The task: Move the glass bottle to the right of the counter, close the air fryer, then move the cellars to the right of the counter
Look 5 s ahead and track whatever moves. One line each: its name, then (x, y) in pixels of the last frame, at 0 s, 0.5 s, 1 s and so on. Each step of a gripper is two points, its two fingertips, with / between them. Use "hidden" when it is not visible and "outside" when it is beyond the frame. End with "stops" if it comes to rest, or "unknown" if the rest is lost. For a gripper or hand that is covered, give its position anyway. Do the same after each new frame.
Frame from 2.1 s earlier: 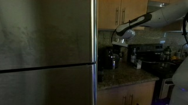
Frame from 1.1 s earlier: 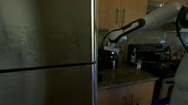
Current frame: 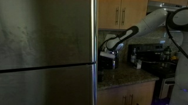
gripper: (106, 67)/(98, 65) (104, 67)/(97, 65) (105, 68)/(97, 65) (105, 68)/(98, 66) (106, 68)/(98, 67) (106, 71)/(98, 70) (103, 72)/(99, 71) (105, 69)/(102, 69) (109, 64)/(102, 63) (108, 66)/(100, 65) (106, 66)/(98, 65)

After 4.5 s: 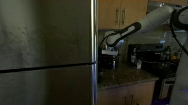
small glass bottle: (100, 77) (100, 77) (100, 77) (100, 77) (105, 75) (117, 70) (126, 70) (137, 70) (139, 68) (143, 65) (143, 65)
gripper: (108, 66)/(100, 65) (106, 67)/(98, 66) (104, 70)/(96, 68) (102, 70)/(97, 69) (105, 68)/(100, 67) (120, 64)/(116, 63) (126, 64)/(122, 63) (140, 64)/(136, 63) (141, 64)/(139, 62) (144, 62)/(142, 60) (144, 62)/(142, 61)

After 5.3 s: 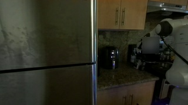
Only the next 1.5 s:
gripper: (143, 61)/(142, 60) (143, 62)/(142, 60) (145, 57)/(144, 55) unknown

